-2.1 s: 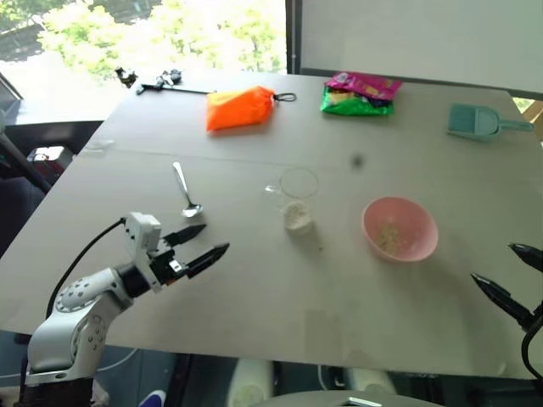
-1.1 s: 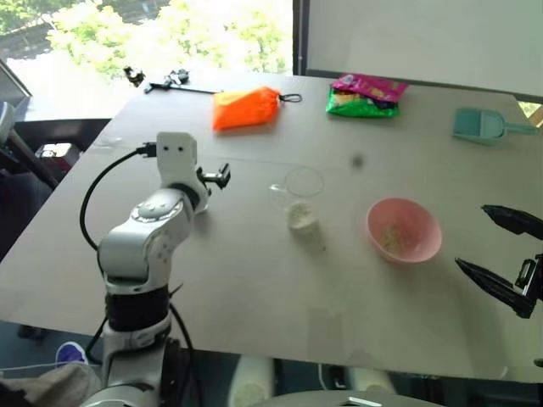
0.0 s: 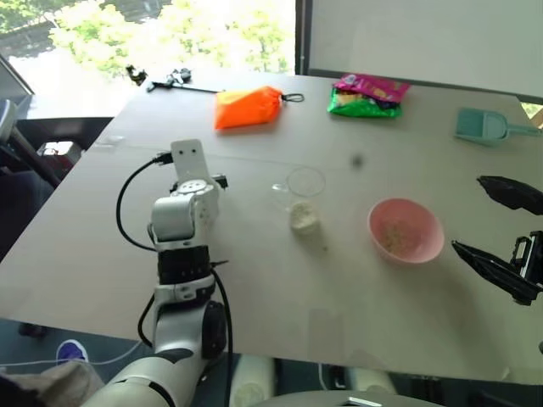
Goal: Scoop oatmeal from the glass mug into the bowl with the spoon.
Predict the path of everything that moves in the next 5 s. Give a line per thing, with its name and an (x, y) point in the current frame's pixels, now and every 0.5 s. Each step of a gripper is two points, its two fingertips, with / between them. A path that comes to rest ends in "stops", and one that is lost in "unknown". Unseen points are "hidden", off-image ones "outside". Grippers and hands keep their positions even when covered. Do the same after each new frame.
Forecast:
metal spoon: hidden hidden hidden (265, 74) (320, 108) (325, 110) (348, 106) (395, 97) (380, 93) (366, 89) (339, 124)
glass mug: (300, 201) (300, 201) (300, 201) (300, 201) (300, 201) (300, 201) (300, 201) (300, 201) (300, 178) (300, 155) (308, 150)
left gripper: (183, 183)/(216, 181) (188, 192)/(200, 190) (200, 169)/(206, 168) (259, 80)/(265, 83) (311, 109)/(316, 116) (310, 106)/(317, 117) (283, 105)/(299, 127) (255, 186)/(271, 198) (265, 160)/(276, 168) (274, 135)/(280, 138) (283, 127)/(288, 129)
right gripper: (451, 242)/(477, 178) (452, 237)/(481, 178) (442, 210)/(477, 161) (398, 127)/(438, 101) (346, 78)/(363, 73) (343, 83)/(352, 81) (367, 81)/(375, 78) (420, 75)/(428, 72) (402, 68)/(410, 65) (384, 62)/(392, 58) (343, 108)/(350, 103)

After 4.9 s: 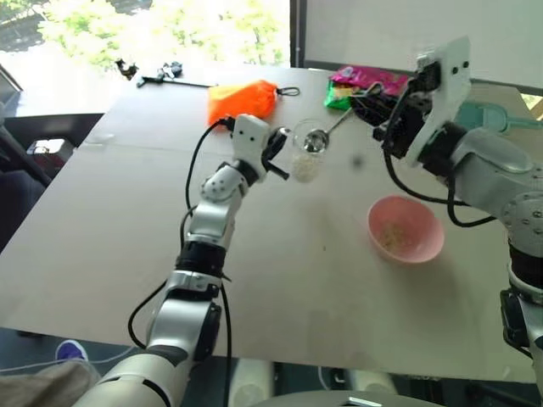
metal spoon: (341, 119) (334, 133) (334, 128) (336, 131) (338, 127) (337, 129) (351, 133) (390, 135) (431, 141) (461, 156) (479, 177)
glass mug: (307, 151) (309, 147) (309, 145) (311, 147) (311, 149) (310, 151) (313, 157) (334, 163) (366, 165) (381, 170) (378, 173)
left gripper: (283, 128)/(288, 131) (285, 123)/(290, 125) (284, 120)/(289, 123) (285, 123)/(290, 126) (285, 124)/(290, 128) (284, 126)/(289, 129) (289, 131)/(294, 134) (312, 136)/(317, 139) (347, 134)/(351, 137) (363, 139)/(368, 142) (362, 142)/(367, 145)
right gripper: (350, 99)/(357, 95) (332, 121)/(340, 117) (339, 112)/(346, 108) (343, 113)/(351, 109) (346, 109)/(353, 105) (347, 111)/(354, 107) (367, 114)/(375, 110) (412, 116)/(421, 112) (457, 125)/(466, 121) (494, 142)/(502, 138) (518, 167)/(524, 163)

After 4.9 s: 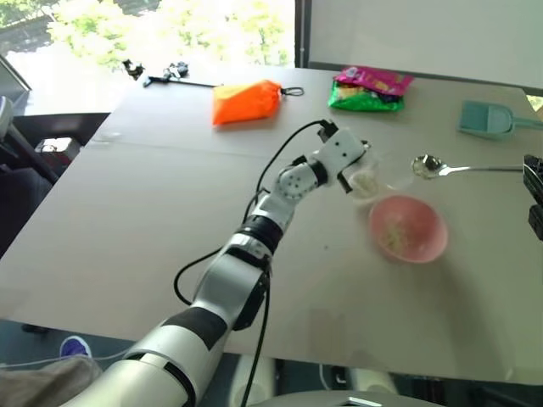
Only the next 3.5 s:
metal spoon: (481, 168) (471, 211) (449, 176) (427, 141) (367, 158) (288, 154) (259, 160) (259, 163)
glass mug: (379, 174) (372, 171) (364, 168) (355, 164) (340, 163) (280, 163) (253, 174) (250, 178)
left gripper: (364, 142)/(368, 146) (356, 139)/(360, 142) (345, 138)/(349, 141) (334, 136)/(338, 139) (317, 139)/(322, 142) (253, 151)/(258, 153) (225, 163)/(231, 166) (205, 176)/(231, 178)
right gripper: (524, 159)/(529, 155) (494, 196)/(501, 192) (471, 159)/(479, 155) (448, 122)/(456, 118) (370, 138)/(388, 129) (386, 231)/(412, 194) (418, 278)/(449, 226) (421, 274)/(454, 222)

